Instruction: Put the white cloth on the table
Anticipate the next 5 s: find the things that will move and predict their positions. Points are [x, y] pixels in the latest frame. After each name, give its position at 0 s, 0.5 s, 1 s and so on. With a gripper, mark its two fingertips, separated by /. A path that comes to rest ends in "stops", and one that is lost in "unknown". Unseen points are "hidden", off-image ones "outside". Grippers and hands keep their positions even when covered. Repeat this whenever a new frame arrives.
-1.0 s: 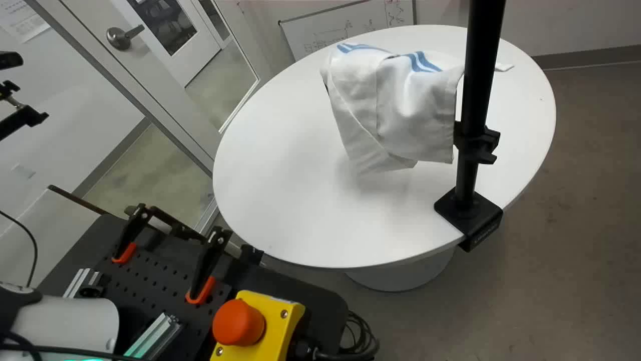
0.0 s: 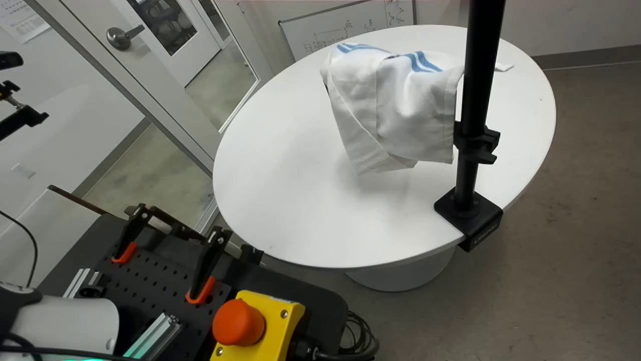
white cloth with blue stripes: [392, 104] [392, 104] [392, 104] [392, 104] [392, 104] [392, 104] [391, 105] [391, 106] [376, 90] [338, 50] [300, 10]
black robot gripper: outside outside outside outside outside [403, 50]/[428, 65] [405, 54]/[425, 66] [410, 62]/[421, 68] [413, 66]/[419, 69] outside outside

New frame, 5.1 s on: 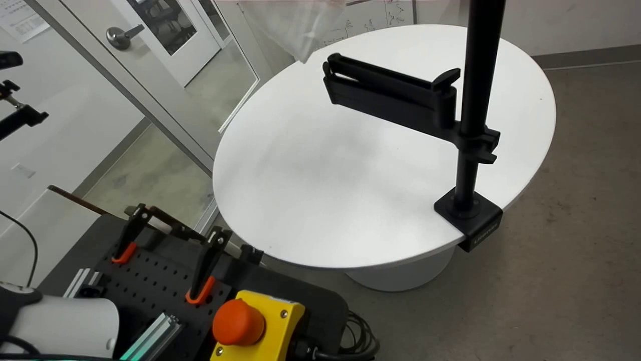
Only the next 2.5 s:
white cloth with blue stripes: [295, 5] [220, 34] [221, 98] [250, 115] [279, 131] [306, 146]
black robot gripper: outside outside [199, 37]/[206, 38] [222, 55]/[232, 54] [244, 72]/[257, 70] [265, 88]/[280, 84]

